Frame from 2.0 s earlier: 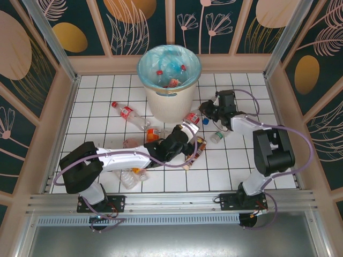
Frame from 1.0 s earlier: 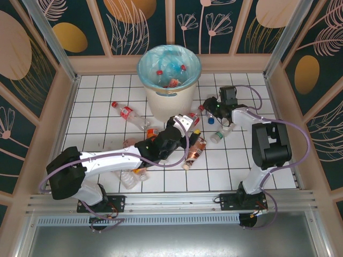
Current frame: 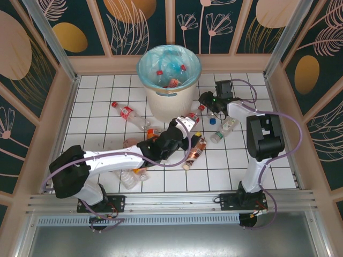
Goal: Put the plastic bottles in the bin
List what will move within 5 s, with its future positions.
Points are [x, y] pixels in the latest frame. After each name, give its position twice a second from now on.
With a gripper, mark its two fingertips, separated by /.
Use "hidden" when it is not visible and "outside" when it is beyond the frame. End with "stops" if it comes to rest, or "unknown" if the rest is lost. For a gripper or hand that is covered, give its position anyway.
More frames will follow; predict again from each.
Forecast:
clear cola bottle with red label: [190, 120] [190, 120] [190, 120] [190, 120] [189, 120] [190, 120] [193, 115] [196, 110] [198, 100] [197, 87] [184, 63]
small bottle with blue cap: [212, 109] [213, 109] [214, 109] [215, 109] [215, 109] [218, 109] stops
robot's left gripper: [184, 121]/[198, 132] [184, 123]/[198, 134] [184, 123]/[198, 134] [185, 124]/[199, 134] [186, 127]/[199, 137] [186, 127]/[199, 138] [186, 127]/[199, 138] [182, 110]/[196, 121] [149, 98]/[169, 107] [136, 73]/[157, 75] [136, 53]/[153, 52]
robot's right gripper: [201, 100]/[206, 103] [199, 101]/[205, 105] [200, 104]/[206, 108] [198, 105]/[203, 110] [196, 104]/[201, 108] [196, 106]/[201, 110] [200, 101]/[203, 104] [209, 82]/[213, 85] [214, 76]/[221, 78] [211, 47]/[220, 48] [188, 19]/[197, 19]

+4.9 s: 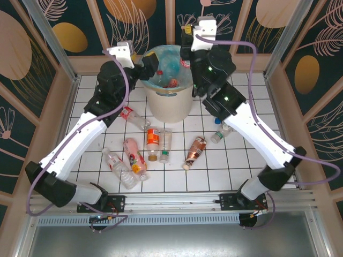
clear cola bottle with red label: [186, 65] [178, 55] [174, 67] [171, 79] [171, 79] [168, 78] [165, 77] [163, 78] [162, 76] [162, 74] [163, 74]
robot's left gripper: [135, 53]/[153, 53] [140, 64]/[156, 63] [138, 65]/[154, 66] [138, 65]/[155, 67] [138, 65]/[155, 67] [138, 66]/[154, 67] [137, 66]/[154, 68] [136, 67]/[153, 68] [133, 67]/[150, 68] [128, 66]/[146, 67] [127, 66]/[146, 67]
robot's right gripper: [191, 26]/[200, 25] [178, 16]/[186, 15] [169, 36]/[175, 34] [165, 53]/[171, 52] [165, 54]/[170, 52] [164, 53]/[170, 51] [161, 51]/[167, 50] [156, 54]/[162, 52] [153, 60]/[160, 56] [155, 62]/[160, 59] [156, 59]/[161, 57]

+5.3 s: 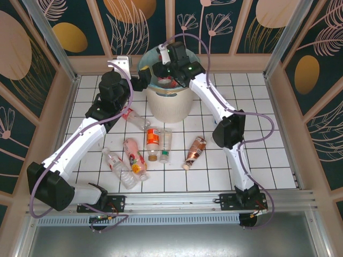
clear cola bottle with red label: [131, 116] [131, 116] [131, 116] [131, 116] [131, 116] [131, 116] [131, 116] [131, 116] [131, 116] [129, 110] [118, 93]
robot's left gripper: [127, 66]/[146, 67] [127, 66]/[145, 67] [125, 65]/[144, 67] [108, 95]/[125, 90] [101, 102]/[112, 93] [105, 106]/[113, 96] [110, 110]/[117, 100] [114, 108]/[118, 100] [114, 106]/[116, 101] [113, 102]/[114, 99] [95, 74]/[96, 71]
robot's right gripper: [155, 68]/[160, 67] [155, 66]/[161, 64] [181, 62]/[187, 60] [177, 97]/[183, 94] [159, 110]/[164, 105] [127, 146]/[131, 141] [120, 160]/[123, 154] [121, 160]/[124, 154] [122, 160]/[124, 154] [122, 156]/[125, 150] [138, 115]/[143, 109]

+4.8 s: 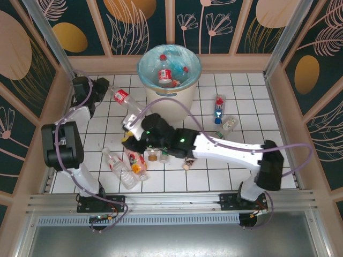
clear cola bottle with red label: [126, 101] [106, 81] [113, 54] [154, 56] [175, 66] [175, 73] [175, 80] [173, 82] stops
robot's left gripper: [105, 85]/[107, 82] [75, 57]/[77, 54] [78, 15]/[83, 14] [137, 16]/[142, 16] [168, 35]/[172, 35] [173, 55]/[177, 56] [175, 63]/[178, 65] [174, 68]/[178, 70] [170, 67]/[179, 73] [159, 50]/[167, 54] [148, 81]/[152, 82]
robot's right gripper: [123, 140]/[127, 134] [164, 101]/[169, 96] [177, 73]/[187, 69] [189, 78]/[198, 76] [190, 86]/[199, 85] [189, 90]/[198, 89] [190, 91]/[199, 90] [191, 92]/[199, 91] [192, 93]/[201, 92] [186, 86]/[194, 85] [177, 73]/[183, 73]

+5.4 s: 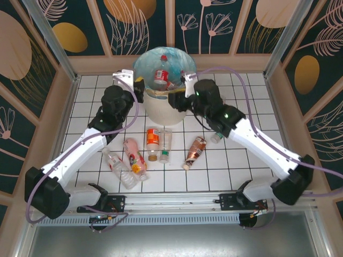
robot's left gripper: [135, 76]/[140, 77] [139, 76]/[149, 82] [176, 117]/[179, 136] [187, 137]/[184, 158] [186, 138]/[182, 160] [184, 138]/[179, 160] [183, 138]/[179, 159] stops
robot's right gripper: [170, 93]/[176, 91] [192, 112]/[200, 108] [213, 141]/[218, 130] [217, 143]/[220, 132] [216, 140]/[216, 129] [215, 140]/[214, 128] [211, 134]/[213, 123] [206, 119]/[214, 111] [208, 121]/[216, 116] [206, 124]/[214, 119] [207, 128]/[214, 123]

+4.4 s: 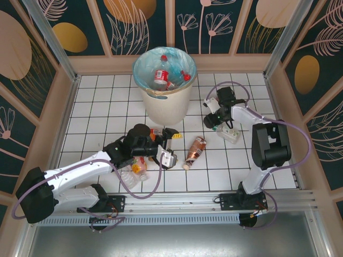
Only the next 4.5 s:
small bottle with blue cap: [218, 109] [215, 110] [212, 110] [211, 112] [209, 114] [215, 114] [219, 114] stops
clear bottle with white cap and green band: [226, 132] [226, 132] [227, 135] [227, 136] [226, 135] [227, 117] [214, 86] [180, 63] [170, 71] [174, 73]
robot's left gripper: [182, 138]/[177, 159] [182, 138]/[177, 159] [181, 138]/[177, 159] [181, 138]/[177, 158] [180, 136]/[177, 157] [167, 98]/[181, 117] [122, 71]/[144, 74] [119, 73]/[139, 73] stops
robot's right gripper: [207, 123]/[215, 118] [206, 128]/[214, 123] [207, 129]/[215, 124] [208, 132]/[216, 127] [210, 126]/[215, 123] [216, 103]/[223, 100] [201, 62]/[210, 56] [161, 41]/[169, 35] [157, 49]/[164, 45] [165, 51]/[172, 47]

